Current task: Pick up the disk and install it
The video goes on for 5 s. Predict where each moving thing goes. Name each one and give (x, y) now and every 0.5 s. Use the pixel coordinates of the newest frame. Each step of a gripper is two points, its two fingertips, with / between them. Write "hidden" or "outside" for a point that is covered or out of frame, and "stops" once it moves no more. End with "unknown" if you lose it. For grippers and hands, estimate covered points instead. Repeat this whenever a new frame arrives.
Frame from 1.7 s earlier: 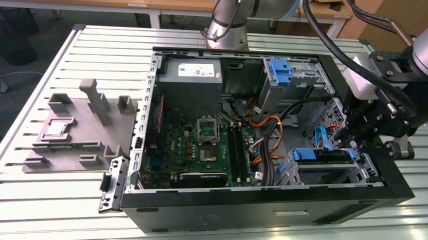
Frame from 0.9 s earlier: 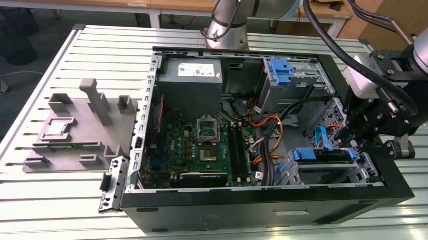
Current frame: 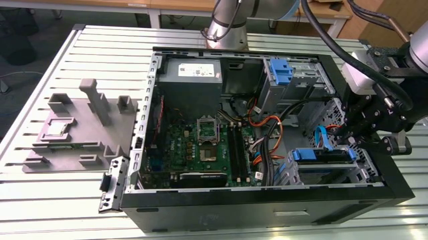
gripper: (339, 135)/(342, 142) (337, 133)/(340, 140) (337, 130)/(339, 137) (336, 128)/(339, 135) (338, 127)/(340, 134) (341, 127)/(343, 134) (343, 126)/(346, 133) (343, 125)/(346, 132) (343, 124)/(346, 131) stops

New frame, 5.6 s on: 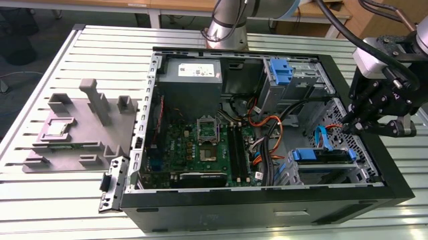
gripper: (345, 122)/(348, 129) (346, 123)/(349, 130) (346, 124)/(349, 131) (346, 124)/(348, 131) (346, 124)/(348, 131) (346, 125)/(348, 130) (346, 126)/(348, 129) (346, 126)/(348, 129) (346, 127)/(347, 130) (344, 130)/(345, 133) (344, 134)/(346, 137)

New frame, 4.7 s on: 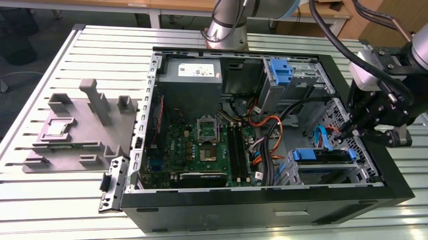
SATA power cable with orange wires: (332, 133) (332, 136) (333, 139) (334, 142) (335, 143) stops
gripper: (344, 131)/(345, 134) (345, 136)/(346, 139) (346, 141)/(347, 144) (348, 145)/(349, 149) (348, 150)/(349, 153) (347, 152)/(348, 155) stops

